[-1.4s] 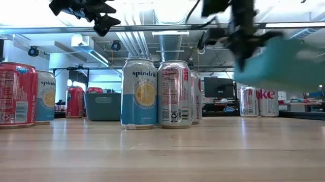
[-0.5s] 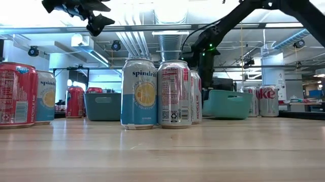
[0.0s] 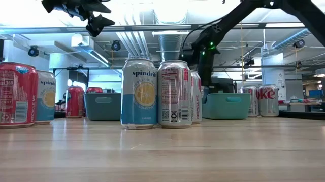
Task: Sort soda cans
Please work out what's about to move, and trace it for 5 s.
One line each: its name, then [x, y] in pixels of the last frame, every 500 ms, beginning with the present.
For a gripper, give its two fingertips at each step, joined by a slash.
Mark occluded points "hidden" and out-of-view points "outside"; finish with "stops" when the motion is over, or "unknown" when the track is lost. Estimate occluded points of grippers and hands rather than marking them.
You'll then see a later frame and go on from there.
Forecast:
left gripper: [115, 23]/[111, 11] [113, 19]/[111, 7] [111, 16]/[110, 4] [109, 12]/[109, 0] [112, 12]/[113, 0] [115, 13]/[115, 1] [115, 11]/[114, 1] [115, 9]/[112, 0] [114, 7]/[112, 0] [112, 3]/[110, 0] [117, 2]/[115, 0]
right gripper: [201, 104]/[205, 104] [208, 103]/[211, 102] [215, 102]/[218, 101] [221, 101]/[224, 100] [223, 100]/[226, 100] [216, 101]/[219, 100] [209, 101]/[212, 101] [203, 102]/[207, 102] [202, 102]/[206, 102] [215, 78]/[222, 79] [235, 77]/[244, 81]

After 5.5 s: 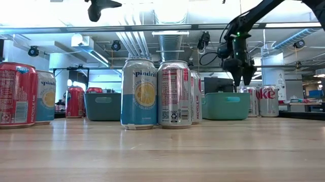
silver Diet Coke can: [249, 101] [249, 101] [241, 87] [232, 73] [224, 70] [218, 82] [212, 95] [210, 99] [207, 101] stops
left gripper: [122, 5]/[119, 0] [121, 3]/[118, 0] [121, 2]/[118, 0] [121, 2]/[118, 0] [121, 2]/[118, 0] outside outside outside outside outside [128, 0]/[125, 0]
right gripper: [237, 86]/[247, 86] [244, 96]/[254, 96] [235, 83]/[246, 83] [227, 71]/[239, 70] [219, 68]/[232, 67] [212, 81]/[226, 80] [205, 94]/[220, 92] [201, 97]/[219, 96] [198, 96]/[219, 95] [212, 81]/[232, 78] [238, 71]/[257, 68]

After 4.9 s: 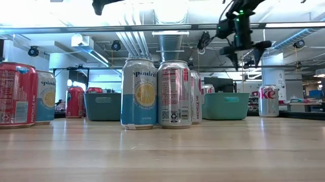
silver Diet Coke can: [269, 101] [269, 101] [269, 101] [269, 101] [269, 101] [267, 101] [266, 101] [264, 101] [257, 92] [241, 65] [227, 69]
left gripper: [127, 0]/[124, 0] [134, 1]/[131, 0] [136, 0]/[133, 0] outside outside outside [134, 1]/[131, 0] [134, 0]/[131, 0] outside outside outside
right gripper: [237, 71]/[256, 68] [242, 72]/[264, 70] [260, 81]/[285, 77] [253, 89]/[278, 89] [257, 95]/[280, 94] [258, 94]/[279, 94] [256, 98]/[277, 98] [254, 97]/[274, 96] [248, 86]/[267, 85] [231, 58]/[249, 57] [217, 63]/[236, 61]

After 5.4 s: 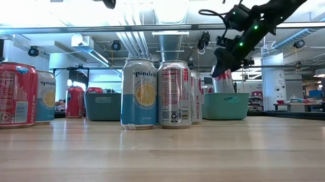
silver Diet Coke can: [223, 84] [226, 95] [227, 96] [227, 98] stops
right gripper: [212, 77]/[230, 75] [215, 86]/[231, 84] [227, 88]/[239, 85] [238, 89]/[247, 85] [250, 90]/[255, 86] [253, 97]/[268, 94] [251, 93]/[268, 92] [227, 68]/[238, 65] [200, 58]/[207, 55] [189, 66]/[188, 65] [190, 78]/[184, 77]

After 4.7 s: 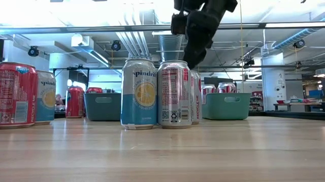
silver Diet Coke can: [188, 97] [188, 97] [189, 84] [200, 64] [216, 71] [217, 87] [217, 95] [215, 97] [213, 100] stops
right gripper: [188, 71]/[183, 70] [191, 83]/[185, 82] [189, 71]/[191, 71] [195, 55]/[210, 54] [207, 64]/[226, 63] [207, 81]/[227, 80] [206, 83]/[227, 82] [204, 75]/[226, 74] [202, 66]/[225, 66] [186, 65]/[207, 68] [171, 64]/[190, 70]

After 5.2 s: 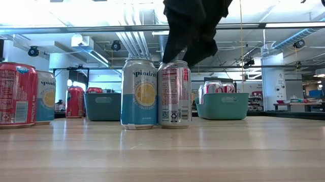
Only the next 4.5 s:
silver Diet Coke can: [175, 95] [175, 95] [199, 55] [233, 49] [233, 67] [233, 84] [232, 94] [232, 98] stops
right gripper: [165, 64]/[183, 70] [163, 88]/[187, 87] [189, 49]/[211, 50] [223, 47]/[244, 46] [223, 65]/[243, 63] [222, 83]/[243, 80] [221, 89]/[242, 86] [219, 80]/[238, 78] [214, 61]/[230, 66] [211, 69]/[227, 76]

